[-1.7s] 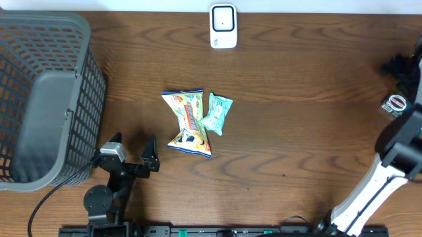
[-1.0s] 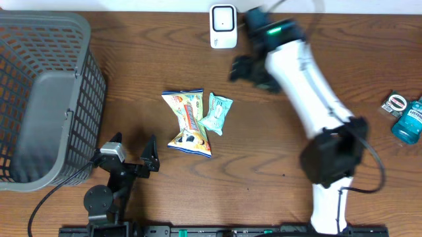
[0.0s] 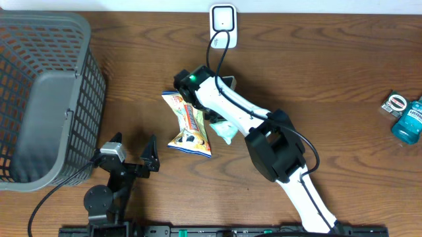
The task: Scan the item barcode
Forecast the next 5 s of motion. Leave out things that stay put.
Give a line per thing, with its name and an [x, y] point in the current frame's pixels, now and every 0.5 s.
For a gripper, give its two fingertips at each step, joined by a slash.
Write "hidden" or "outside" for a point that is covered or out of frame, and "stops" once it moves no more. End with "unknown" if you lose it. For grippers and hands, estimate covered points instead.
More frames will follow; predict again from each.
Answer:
small teal packet: [222, 126] [230, 126] [239, 130] [247, 134] [249, 135] [250, 136] [254, 138] [256, 137] [258, 136] [250, 134] [225, 130]
robot's right gripper: [230, 115]/[246, 114] [223, 106]/[242, 104] [214, 126]/[231, 122] [238, 132]/[250, 121] [238, 107]/[238, 107] [231, 117]/[231, 117] [246, 147]/[246, 147] [238, 136]/[257, 128] [252, 137]/[260, 135] [247, 136]/[247, 136] [222, 133]/[222, 133]

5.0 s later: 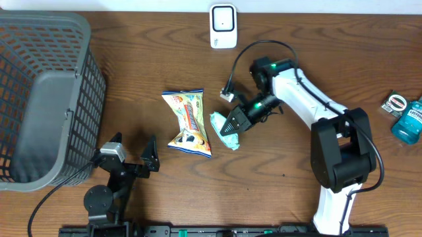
small teal packet: [225, 130] [227, 122] [230, 114] [229, 70] [225, 38] [222, 5] [277, 31] [374, 65] [404, 79] stops
robot's right gripper: [222, 133]/[222, 133] [222, 120]/[222, 120] [226, 116]/[226, 116] [227, 59]/[227, 59] [221, 16]/[221, 16] [223, 13]/[223, 13] [272, 31]/[272, 31] [394, 57]/[394, 57] [396, 52]/outside [262, 41]/[291, 53] [173, 103]/[204, 98]

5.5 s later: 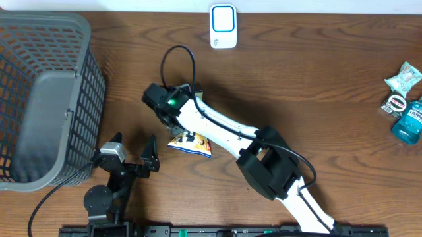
yellow snack bag: [189, 122] [194, 123] [206, 123] [210, 115] [216, 117] [230, 71] [243, 38] [254, 29] [318, 45] [368, 65] [379, 76]
robot's right gripper: [184, 125]/[206, 118] [197, 128]/[197, 127] [204, 126]/[204, 126] [202, 117]/[202, 117] [216, 121]/[216, 121] [248, 77]/[248, 77] [244, 26]/[244, 25] [247, 24]/[247, 24] [322, 45]/[323, 45] [375, 73]/[395, 72] [394, 10]/outside

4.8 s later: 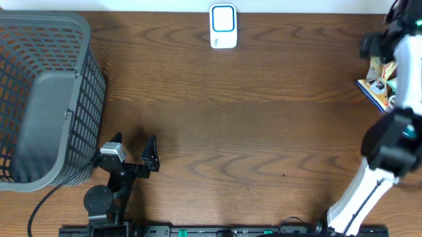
robot's left gripper: [122, 133]/[154, 136] [122, 133]/[154, 136] [122, 133]/[154, 136] [122, 133]/[154, 136] [122, 133]/[154, 136] [122, 133]/[154, 136] [122, 133]/[154, 136] [116, 133]/[150, 136] [112, 133]/[147, 135] stops
robot's right gripper: [371, 47]/[407, 52] outside outside [398, 84]/outside [337, 118]/[382, 119] [325, 127]/[361, 133] [321, 131]/[355, 137] stops

